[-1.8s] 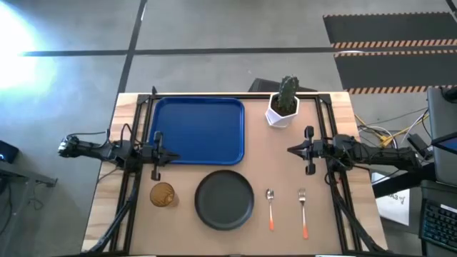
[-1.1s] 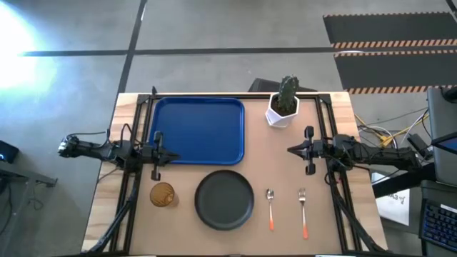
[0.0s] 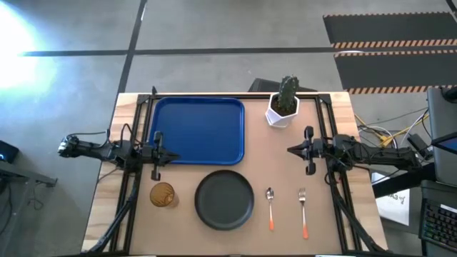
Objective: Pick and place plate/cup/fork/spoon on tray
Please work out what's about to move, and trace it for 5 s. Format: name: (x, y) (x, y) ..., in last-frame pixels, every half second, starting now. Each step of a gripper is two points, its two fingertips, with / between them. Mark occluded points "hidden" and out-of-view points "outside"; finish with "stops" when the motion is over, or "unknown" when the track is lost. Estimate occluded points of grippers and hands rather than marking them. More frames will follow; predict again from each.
robot's left gripper: (180, 157)/(180, 157) (178, 155)/(178, 155) (157, 140)/(157, 140) (153, 139)/(153, 139) (152, 132)/(152, 133) (154, 121)/(152, 131) (152, 119)/(151, 129) (163, 146)/(164, 152) (163, 167)/(164, 174) (161, 175)/(163, 181) (163, 175)/(165, 181)
robot's right gripper: (287, 151)/(287, 151) (290, 138)/(290, 137) (296, 130)/(296, 130) (296, 129)/(296, 129) (303, 125)/(303, 125) (307, 116)/(306, 111) (289, 111)/(291, 103) (279, 114)/(283, 106) (273, 117)/(276, 109) (280, 114)/(283, 106) (279, 115)/(282, 106)

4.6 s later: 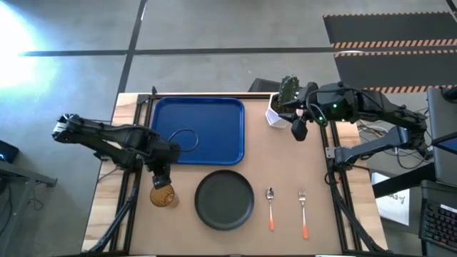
amber translucent cup: (164, 196) (164, 196) (164, 196) (170, 180) (176, 164) (179, 134) (166, 107) stops
robot's left gripper: (162, 174)/(164, 181) (163, 176)/(164, 183) (162, 180)/(163, 187) (162, 183)/(163, 189) (172, 176)/(172, 176) (164, 121)/(164, 121) (152, 105)/(152, 105) (159, 102)/(159, 102) stops
robot's right gripper: (279, 114)/(283, 106) (279, 114)/(282, 106) (279, 114)/(282, 106) (279, 114)/(282, 106) (279, 114)/(282, 105) (278, 114)/(281, 106) (268, 118)/(271, 110) (264, 120)/(266, 111) stops

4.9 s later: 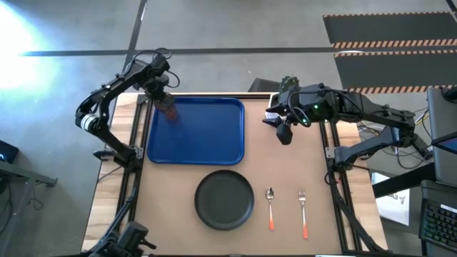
robot's left gripper: (158, 99)/(159, 100) (157, 95)/(160, 97) (153, 81)/(158, 84) (140, 82)/(143, 86) (111, 101)/(114, 107) (116, 109)/(119, 113) (124, 109)/(126, 113) stops
robot's right gripper: (264, 120)/(266, 111) (264, 120)/(266, 111) (264, 120)/(266, 111) (250, 142)/(251, 134) (247, 164)/(249, 156) (244, 181)/(245, 173) (242, 179)/(243, 172) (235, 178)/(237, 170) stops

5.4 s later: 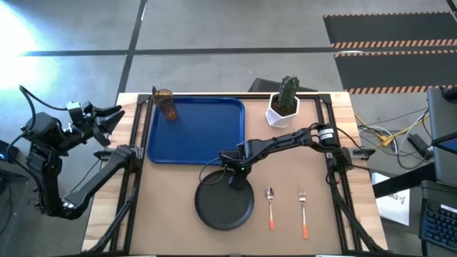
black round plate: (224, 200) (221, 201) (200, 154) (199, 137) (201, 140) stops
robot's left gripper: (122, 107)/(125, 111) (122, 107)/(125, 111) (123, 107)/(125, 111) (123, 107)/(126, 111) (123, 107)/(126, 111) (123, 107)/(126, 111) (123, 107)/(126, 111) (128, 114)/(131, 118) (144, 126)/(144, 126) (155, 138)/(155, 138) (152, 120)/(152, 120)
robot's right gripper: (238, 176)/(238, 175) (229, 170)/(229, 170) (216, 127)/(216, 127) (218, 113)/(218, 113) (219, 121)/(219, 121) (220, 121)/(220, 121) (218, 121)/(220, 119) (212, 114)/(214, 111) (237, 103)/(237, 103) (243, 104)/(243, 104) (243, 97)/(243, 97)

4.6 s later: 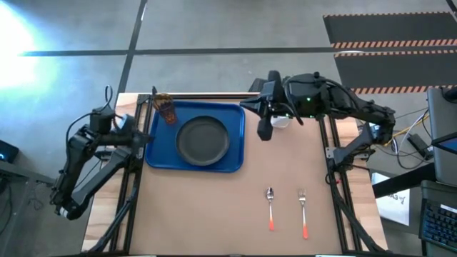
black round plate: (203, 141) (203, 141) (203, 141) (203, 141) (203, 141) (203, 141) (202, 141) (195, 142) (189, 143) stops
robot's left gripper: (155, 138)/(155, 139) (151, 112)/(151, 112) (172, 89)/(172, 89) (185, 120)/(185, 120) (183, 142)/(183, 142) (187, 154)/(187, 154) (185, 155)/(185, 155) (177, 156)/(177, 156) (174, 156)/(174, 156) (198, 137)/(198, 137) (194, 128)/(194, 128)
robot's right gripper: (243, 103)/(243, 103) (244, 96)/(244, 96) (247, 92)/(247, 92) (250, 94)/(250, 94) (251, 95)/(251, 95) (251, 96)/(251, 96) (251, 96)/(251, 96) (251, 96)/(251, 96) (251, 97)/(251, 97) (257, 112)/(257, 112) (255, 142)/(255, 142)

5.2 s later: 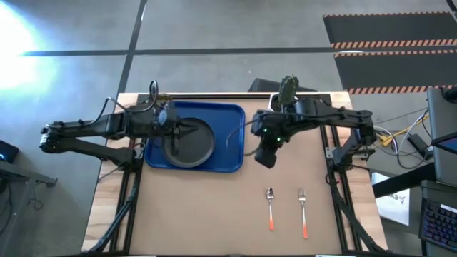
robot's left gripper: (194, 126)/(194, 126) (193, 125)/(193, 125) (191, 124)/(191, 124) (189, 123)/(189, 123) (190, 123)/(190, 123) (190, 124)/(190, 124) (186, 126)/(186, 126) (179, 125)/(179, 125) stops
robot's right gripper: (260, 150)/(260, 150) (273, 166)/(273, 166) (286, 168)/(286, 168) (278, 188)/(279, 187) (270, 205)/(275, 200) (268, 215)/(274, 210) (265, 209)/(272, 206) (267, 208)/(274, 206) (263, 209)/(270, 208) (268, 208)/(271, 207) (263, 204)/(264, 204)

